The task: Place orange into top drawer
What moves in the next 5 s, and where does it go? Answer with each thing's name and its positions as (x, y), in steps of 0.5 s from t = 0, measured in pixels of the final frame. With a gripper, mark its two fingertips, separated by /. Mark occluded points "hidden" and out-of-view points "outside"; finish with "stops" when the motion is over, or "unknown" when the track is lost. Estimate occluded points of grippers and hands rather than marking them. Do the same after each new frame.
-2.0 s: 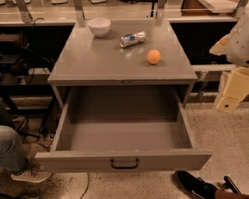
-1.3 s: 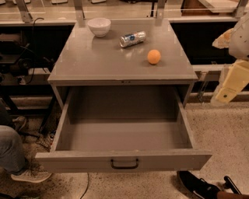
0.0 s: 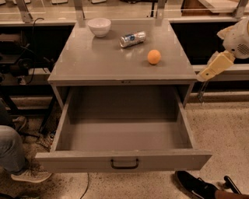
orange: (154, 57) (154, 57) (154, 57) (154, 57) (154, 57) (154, 57) (154, 57) (157, 56) (165, 56) (177, 60) (175, 67)
robot gripper with yellow fingers: (199, 78)/(200, 73) (186, 73)/(188, 68) (173, 67)/(177, 62) (160, 63)/(166, 57) (150, 63)/(156, 55) (145, 62)/(152, 53) (142, 62)/(150, 52) (147, 61)/(153, 53) (157, 59)/(162, 52) (168, 65)/(173, 57) (167, 72)/(172, 63)

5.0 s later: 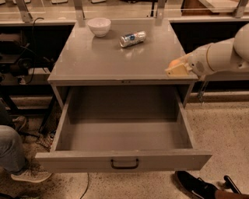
orange: (175, 67) (163, 91) (153, 104) (145, 112) (130, 121) (119, 123) (109, 124) (103, 124) stops
robot gripper with yellow fingers: (167, 72)/(172, 63) (154, 97)/(160, 86) (145, 110)/(150, 98) (137, 118)/(142, 106) (123, 127)/(128, 115) (112, 129)/(116, 117) (102, 129)/(106, 118) (96, 130)/(101, 119) (94, 130)/(99, 120) (93, 132)/(100, 119) (94, 134)/(104, 114)

